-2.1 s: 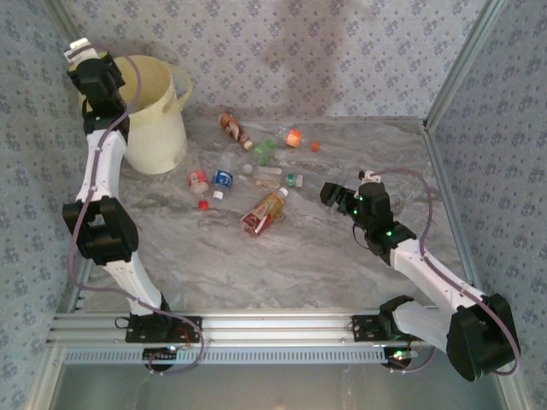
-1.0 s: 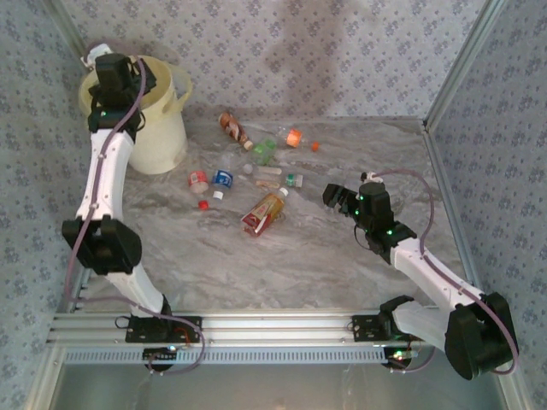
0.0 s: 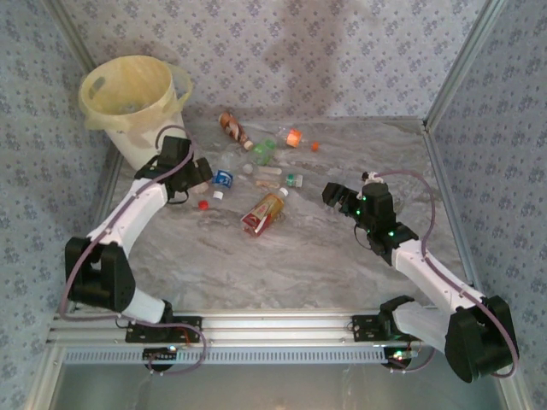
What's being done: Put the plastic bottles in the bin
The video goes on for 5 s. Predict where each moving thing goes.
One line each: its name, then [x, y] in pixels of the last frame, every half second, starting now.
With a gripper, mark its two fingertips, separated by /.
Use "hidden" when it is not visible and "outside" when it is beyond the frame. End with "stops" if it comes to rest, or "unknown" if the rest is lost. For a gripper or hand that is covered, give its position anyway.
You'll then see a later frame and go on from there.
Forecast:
clear bottle with red label and red cap: [197, 179] [196, 179] [199, 180] [215, 194] [216, 196] [211, 196] [197, 184] [156, 124] [116, 65] [124, 68] [144, 86]
clear bottle with blue label: [223, 175] [223, 175] [225, 176] [237, 180] [239, 180] stops
robot's left gripper: [175, 183]/[202, 171] [184, 193]/[204, 183] [193, 192]/[209, 186] [193, 194]/[220, 186] [204, 188]/[226, 184] [206, 194]/[223, 191] [196, 184]/[212, 182] [193, 118]/[210, 115] [87, 23]/[107, 14] [105, 51]/[121, 42] [122, 66]/[144, 50]
robot's right gripper: [329, 187]/[353, 197] [329, 187]/[354, 198] [331, 188]/[355, 198] [332, 190]/[357, 200] [332, 193]/[357, 203] [333, 193]/[358, 203] [333, 191]/[358, 200] [324, 182]/[347, 186] [321, 179]/[343, 183] [322, 178]/[345, 183] [324, 180]/[347, 185]

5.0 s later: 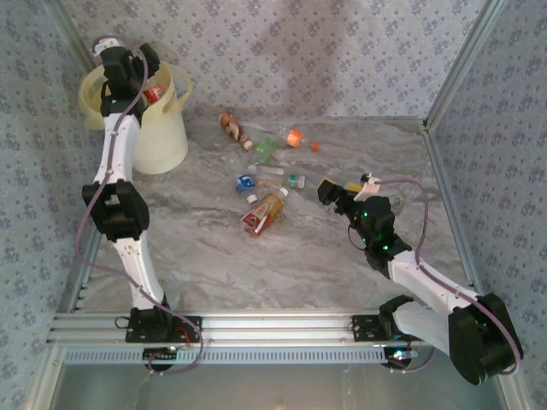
clear bottle with red label and red cap: [144, 86] [137, 95] stops
clear bottle with green neck band: [279, 179] [279, 179] [279, 179] [279, 179] [279, 179] [285, 187] [297, 182] [286, 179] [278, 175] [266, 163] [232, 124]
robot's left gripper: [122, 66]/[144, 50] [132, 66]/[156, 49] [180, 103]/[204, 88] [197, 149]/[217, 132] [196, 148]/[217, 132] [197, 152]/[218, 135] [219, 160]/[239, 145] [260, 161]/[278, 150] [266, 164]/[282, 155] [264, 159]/[276, 153] [198, 89]/[212, 82]
robot's right gripper: [324, 180]/[347, 185] [323, 188]/[347, 195] [299, 186]/[323, 174] [298, 185]/[307, 167] [294, 193]/[297, 176] [300, 201]/[302, 190] [312, 206]/[319, 196] [291, 202]/[301, 197] [275, 202]/[284, 197] [268, 202]/[285, 194] [297, 187]/[322, 185]

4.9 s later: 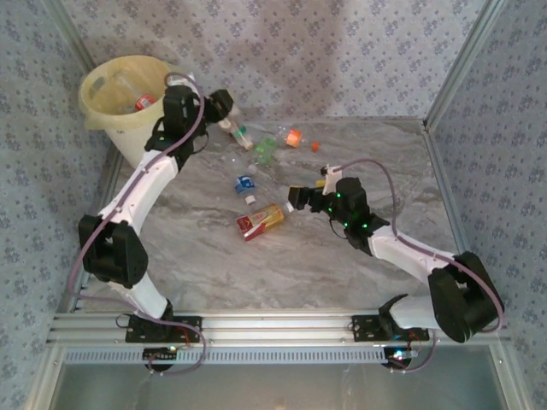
clear bottle with blue label: [243, 180] [243, 180] [243, 180] [243, 180] [243, 180] [243, 180] [243, 180] [237, 171] [227, 156] [217, 141] [133, 82]
clear bottle with green neck band: [232, 124] hidden [133, 91] [134, 93] hidden hidden [126, 96] [126, 96] [126, 96] [126, 96] hidden
robot's left gripper: [214, 103]/[227, 96] [120, 40]/[139, 31] [96, 53]/[114, 43] [116, 81]/[139, 66] [128, 80]/[155, 64] [192, 112]/[223, 102] [212, 168]/[238, 157] [224, 175]/[245, 162] [232, 169]/[243, 161] [214, 139]/[228, 133] [102, 55]/[124, 48]
robot's right gripper: [291, 188]/[315, 184] [308, 188]/[333, 189] [309, 188]/[334, 189] [307, 190]/[333, 192] [308, 189]/[333, 191] [315, 186]/[341, 191] [322, 190]/[348, 195] [324, 192]/[350, 197] [325, 192]/[351, 198] [313, 192]/[339, 192] [287, 190]/[311, 183]

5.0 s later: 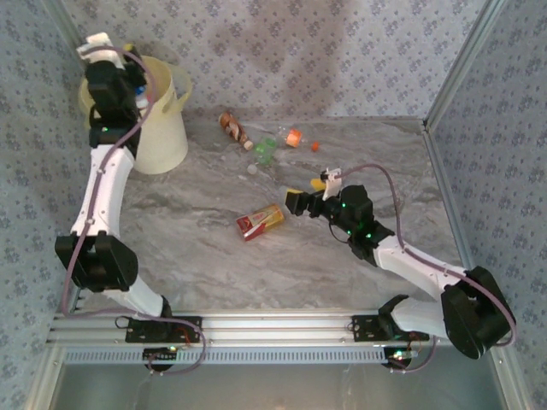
clear bottle with blue label: [133, 82] hidden hidden [130, 105] [129, 105] [128, 106] [128, 106] [128, 106] [128, 106] hidden hidden
bottle with red and gold label: [262, 221] [262, 221] [262, 221] [262, 221] [262, 221] [262, 221] [263, 219] [263, 215] [263, 210] [227, 164] [182, 108]
robot's left gripper: [104, 56]/[125, 49] [64, 47]/[86, 40] [75, 71]/[102, 62] [82, 79]/[112, 64] [129, 83]/[159, 68] [218, 125]/[249, 128] [253, 209]/[272, 228] [250, 214]/[267, 233] [254, 214]/[266, 228] [247, 184]/[263, 191] [178, 78]/[198, 73]
robot's right gripper: [287, 190]/[311, 183] [285, 191]/[309, 183] [286, 189]/[311, 182] [287, 190]/[313, 184] [304, 188]/[329, 194] [331, 194]/[354, 206] [340, 197]/[365, 209] [343, 199]/[367, 212] [340, 199]/[364, 210] [315, 185]/[340, 189] [305, 167]/[329, 170]

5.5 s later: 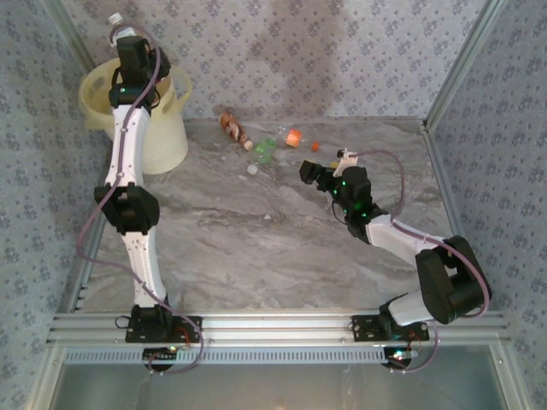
bottle with red and gold label: [137, 51] [143, 70] [146, 78] stops
green plastic bottle: [263, 154] [263, 154] [263, 154] [263, 154] [263, 154] [263, 154] [262, 153] [261, 152] [232, 115] [150, 75] [99, 58]
robot's left gripper: [138, 65]/[156, 55] [132, 83]/[154, 65] [148, 95]/[170, 77] [178, 87]/[211, 79] [233, 134]/[262, 134] [246, 141]/[272, 143] [251, 152]/[272, 155] [254, 151]/[268, 153] [242, 119]/[258, 120] [126, 78]/[145, 68] [76, 59]/[97, 53]
robot's right gripper: [306, 161]/[331, 165] [308, 165]/[335, 167] [309, 167]/[336, 169] [312, 170]/[339, 172] [328, 184]/[355, 189] [337, 194]/[365, 200] [337, 195]/[366, 202] [338, 195]/[366, 202] [340, 193]/[368, 200] [336, 186]/[363, 192] [330, 186]/[357, 191]

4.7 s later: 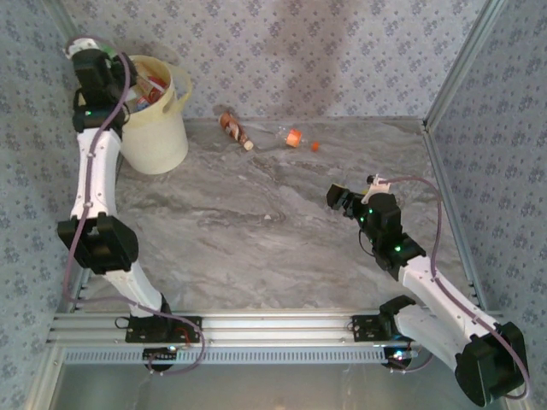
green plastic bottle: [108, 65] [94, 53] [104, 70] [114, 86] stops
clear bottle with orange label: [296, 138] [296, 138] [296, 138] [296, 138] [296, 138] [296, 138] [296, 138] [292, 140] [288, 147] [287, 159] [274, 175]
robot's left gripper: [101, 70]/[119, 59] [81, 57]/[103, 53] [81, 76]/[112, 68] [81, 70]/[110, 54] [166, 102]/[190, 85] [217, 165]/[235, 149] [217, 170]/[235, 153] [214, 174]/[232, 157] [214, 175]/[233, 158] [230, 170]/[246, 155] [262, 166]/[277, 157]
robot's right gripper: [334, 186]/[362, 192] [323, 185]/[351, 190] [319, 185]/[348, 188] [317, 186]/[346, 189] [317, 172]/[345, 173] [303, 149]/[325, 139] [295, 141]/[313, 131] [290, 149]/[303, 138] [291, 155]/[298, 146] [301, 169]/[311, 161] [274, 194]/[284, 187]

